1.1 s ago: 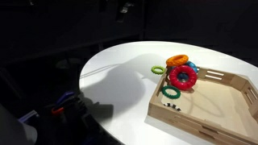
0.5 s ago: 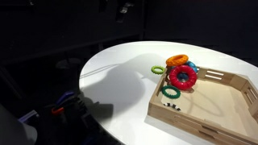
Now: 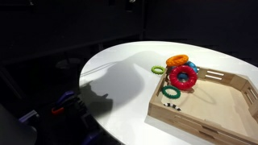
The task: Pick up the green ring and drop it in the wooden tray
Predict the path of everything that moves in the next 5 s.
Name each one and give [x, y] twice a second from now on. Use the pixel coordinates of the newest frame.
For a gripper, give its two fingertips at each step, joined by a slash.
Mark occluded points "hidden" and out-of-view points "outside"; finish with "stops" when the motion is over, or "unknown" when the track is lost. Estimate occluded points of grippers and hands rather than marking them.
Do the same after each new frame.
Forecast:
gripper: [128, 11]/[113, 7] [146, 8]/[131, 5] [161, 22]/[145, 19] [165, 36]/[149, 33] [164, 38]/[149, 34] [163, 49]/[150, 43] [161, 58]/[149, 51] [158, 66]/[146, 58] [156, 69]/[145, 61] stops

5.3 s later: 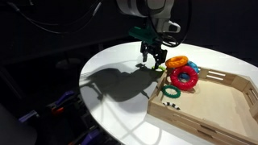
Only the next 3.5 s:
light green ring: [158, 70] [158, 70] [158, 70] [157, 69] [160, 57] [170, 59] [183, 66] [196, 73]
gripper: [155, 69]/[145, 62] [157, 68]/[145, 61] [157, 69]/[147, 63] [154, 68]/[152, 66] [156, 59]/[153, 57] [165, 45]/[162, 44] [184, 46]/[181, 45] [186, 47]/[173, 41]

